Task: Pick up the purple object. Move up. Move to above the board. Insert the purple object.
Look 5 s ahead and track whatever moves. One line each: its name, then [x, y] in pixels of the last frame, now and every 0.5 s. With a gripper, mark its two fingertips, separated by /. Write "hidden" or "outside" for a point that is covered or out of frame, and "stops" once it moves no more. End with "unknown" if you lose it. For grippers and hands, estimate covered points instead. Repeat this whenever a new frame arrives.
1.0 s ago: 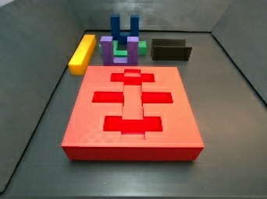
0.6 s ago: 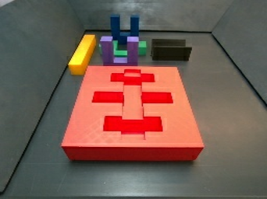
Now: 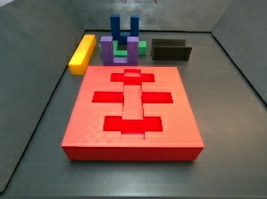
purple U-shaped block: [120, 53] [120, 53] [120, 53] [120, 53] [120, 53] [120, 53] [119, 53] [116, 53] [115, 53] [116, 53] [115, 39]
gripper: [155, 1]/[125, 1] [158, 20]/[128, 21] [148, 36]/[117, 36] [145, 42]/[114, 42] [148, 39]/[118, 40] [147, 44]/[118, 44] [138, 48]/[125, 48] [137, 47]/[124, 47] [135, 49]/[121, 49] [136, 48]/[122, 48] [137, 23]/[123, 23]

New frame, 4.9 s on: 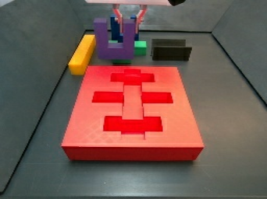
purple U-shaped block: [115, 39] hidden hidden hidden [106, 2] [116, 10] [124, 42] [135, 78] [143, 95] [141, 101] [135, 102]
gripper: [136, 31]/[122, 31] outside outside outside outside outside [167, 23]/[137, 23] [174, 65]/[147, 66] [179, 85]/[154, 87] [176, 91]/[151, 92] [170, 92]/[145, 93]

